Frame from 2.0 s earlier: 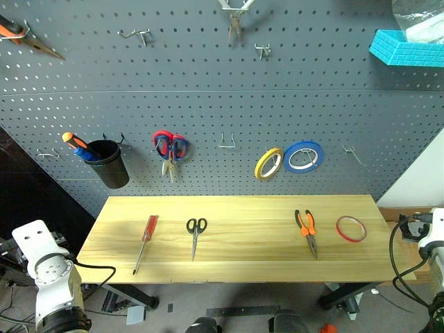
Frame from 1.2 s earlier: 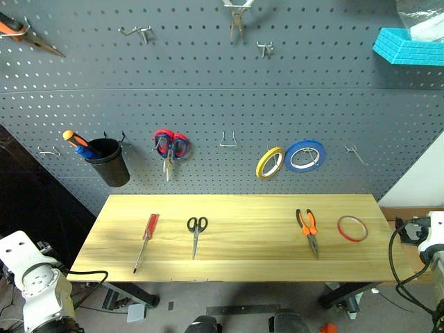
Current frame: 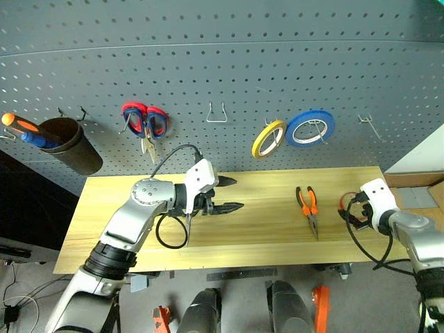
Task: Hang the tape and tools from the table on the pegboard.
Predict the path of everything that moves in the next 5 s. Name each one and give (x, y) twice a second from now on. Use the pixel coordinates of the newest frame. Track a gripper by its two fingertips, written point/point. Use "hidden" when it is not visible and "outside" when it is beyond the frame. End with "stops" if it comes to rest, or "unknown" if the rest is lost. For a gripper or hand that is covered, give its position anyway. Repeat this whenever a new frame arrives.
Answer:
red tape roll: (354, 207) (352, 203) (361, 201) (373, 198) (363, 142) (378, 122) (367, 125) (350, 124) (335, 123) (334, 121) (332, 119)
orange and black pliers: (309, 210) (306, 207) (306, 207) (305, 206) (302, 205) (302, 205) (300, 204) (298, 203) (295, 201) (290, 198) (286, 195)
black-handled scissors: (189, 217) (185, 216) (185, 216) (185, 216) (182, 216) (182, 216) (180, 217) (178, 217) (176, 217) (173, 219) (171, 220)
red-handled screwdriver: (132, 228) (129, 227) (129, 227) (129, 227) (126, 229) (126, 229) (123, 231) (122, 231) (121, 232) (117, 236) (114, 239)
left gripper: (237, 182)/(244, 205) (262, 198)/(264, 225) (259, 193)/(261, 221) (253, 184)/(257, 210) (261, 178)/(264, 204) (264, 173)/(269, 200) (267, 155)/(274, 182) (233, 169)/(239, 193) (211, 179)/(217, 201) (214, 181)/(219, 203) (210, 184)/(216, 206)
right gripper: (339, 211)/(364, 198) (343, 216)/(358, 205) (351, 213)/(360, 207) (359, 210)/(364, 207) (339, 160)/(343, 155) (353, 140)/(358, 135) (346, 138)/(352, 134) (307, 165)/(317, 162) (283, 184)/(304, 181) (279, 194)/(297, 189) (279, 195)/(290, 192)

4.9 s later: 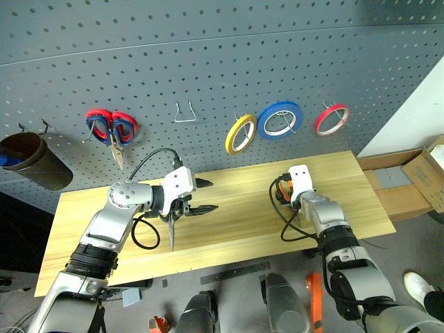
red tape roll: (332, 119) (331, 119) (344, 123) (352, 125) (354, 130) (351, 132) stops
orange and black pliers: (287, 195) (282, 197) (264, 173) (243, 119) (198, 82) (180, 74) (185, 80) (191, 91) (203, 100) (210, 103) (212, 103)
black-handled scissors: (171, 220) (171, 220) (178, 217) (181, 216) (183, 216) (182, 217) (181, 217) (182, 217) stops
red-handled screwdriver: (114, 239) (114, 239) (122, 232) (124, 229) (128, 227) (128, 227) (127, 228) (128, 228) (128, 226) (130, 225) (131, 224)
left gripper: (214, 184)/(219, 207) (197, 183)/(207, 203) (174, 175)/(190, 191) (159, 170)/(179, 184) (139, 163)/(162, 176) (141, 151)/(165, 164) (150, 143)/(173, 156) (154, 139)/(176, 152) (156, 140)/(179, 152) (160, 154)/(183, 166) (168, 190)/(190, 199)
right gripper: (280, 195)/(291, 192) (273, 194)/(283, 190) (247, 157)/(260, 149) (218, 94)/(237, 88) (171, 71)/(200, 54) (156, 70)/(189, 47) (163, 73)/(193, 53) (170, 83)/(198, 66) (181, 86)/(214, 65) (199, 105)/(237, 78) (214, 167)/(239, 141)

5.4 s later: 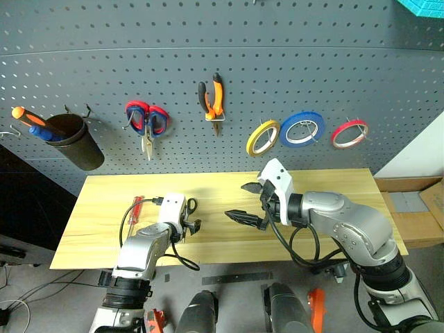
red tape roll: (349, 134) (352, 134) (352, 133) (353, 131) stops
black-handled scissors: (186, 215) (186, 215) (184, 216) (172, 205) (153, 177) (139, 145) (134, 131) (132, 133) (129, 137) stops
left gripper: (173, 216)/(195, 223) (176, 216)/(189, 219) (179, 218)/(185, 219) (170, 207)/(175, 209) (150, 181)/(156, 184) (138, 151)/(144, 154) (134, 137)/(141, 140) (133, 138)/(139, 141) (130, 141)/(137, 143) (130, 143)/(136, 145) (128, 154)/(139, 156)
right gripper: (224, 212)/(241, 187) (224, 214)/(241, 188) (225, 214)/(242, 187) (228, 205)/(245, 177) (229, 196)/(245, 164) (228, 186)/(243, 152) (226, 178)/(242, 143) (224, 176)/(240, 141) stops

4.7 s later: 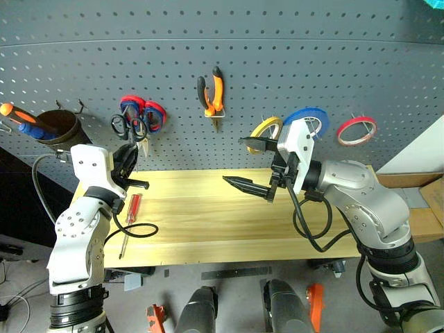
red tape roll: (357, 130) (355, 130) (353, 130) (348, 129) (343, 127) (341, 126) (348, 129) (355, 136) hidden hidden hidden
orange and black pliers: (212, 99) (212, 99) (212, 99) (205, 99) (201, 99) (197, 99) (206, 99) (216, 104) (213, 105) (208, 107) (205, 109)
black-handled scissors: (130, 139) (133, 135) (137, 130) (130, 132) (126, 133) (120, 135) (130, 132) (142, 132) (139, 134) (134, 136) (133, 138)
red-handled screwdriver: (130, 222) (130, 222) (130, 221) (126, 225) (122, 227) (114, 223) (90, 219) (74, 146) (28, 69) (22, 74) (36, 100)
left gripper: (131, 143)/(137, 145) (123, 169)/(140, 171) (114, 201)/(144, 204) (111, 206)/(137, 208) (111, 214)/(128, 216) (111, 213)/(118, 214) (89, 206)/(96, 207) (73, 138)/(81, 139) (19, 49)/(27, 46) (8, 58)/(21, 55) (12, 82)/(34, 77)
right gripper: (222, 177)/(238, 141) (221, 177)/(237, 139) (219, 178)/(235, 136) (205, 184)/(221, 145) (189, 184)/(205, 142) (188, 182)/(203, 141) (198, 181)/(211, 135) (207, 165)/(217, 120) (213, 148)/(226, 103) (209, 141)/(225, 95) (205, 137)/(222, 90)

